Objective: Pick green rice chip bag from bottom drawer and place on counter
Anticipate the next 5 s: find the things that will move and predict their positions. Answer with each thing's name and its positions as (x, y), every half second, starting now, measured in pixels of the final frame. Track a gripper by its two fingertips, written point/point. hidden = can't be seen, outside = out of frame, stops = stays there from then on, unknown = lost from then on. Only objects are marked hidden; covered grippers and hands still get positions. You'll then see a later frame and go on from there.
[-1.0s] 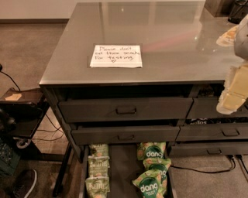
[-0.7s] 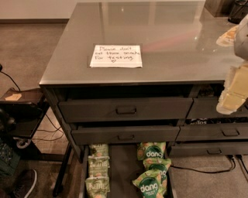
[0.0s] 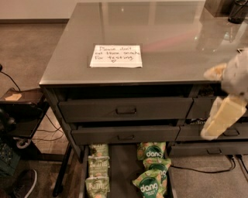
robot gripper: (204, 75)/(206, 138) (193, 101)/(191, 157) (188, 116)/(183, 167) (182, 119)/(181, 168) (177, 123)/(180, 169) (173, 128)/(181, 171) (175, 135)/(184, 174) (175, 139)/(186, 178) (172, 146)/(184, 184) (165, 154)/(178, 190) (161, 158)/(174, 193)

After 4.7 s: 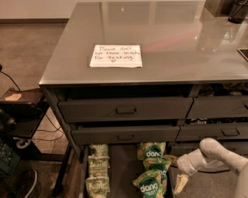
green Dang rice chip bag: (157, 174) (157, 174) (157, 174) (157, 174) (157, 174) (157, 175) (157, 176) (157, 179) (158, 182) stops
robot gripper: (163, 157)/(176, 193) (161, 159)/(173, 193) (158, 161)/(169, 194) (156, 163)/(165, 195) (153, 164)/(160, 195) (152, 163)/(159, 194) (152, 165)/(160, 193) (153, 170)/(157, 188) (152, 173)/(155, 186) (152, 174)/(154, 185) (153, 176)/(154, 184)

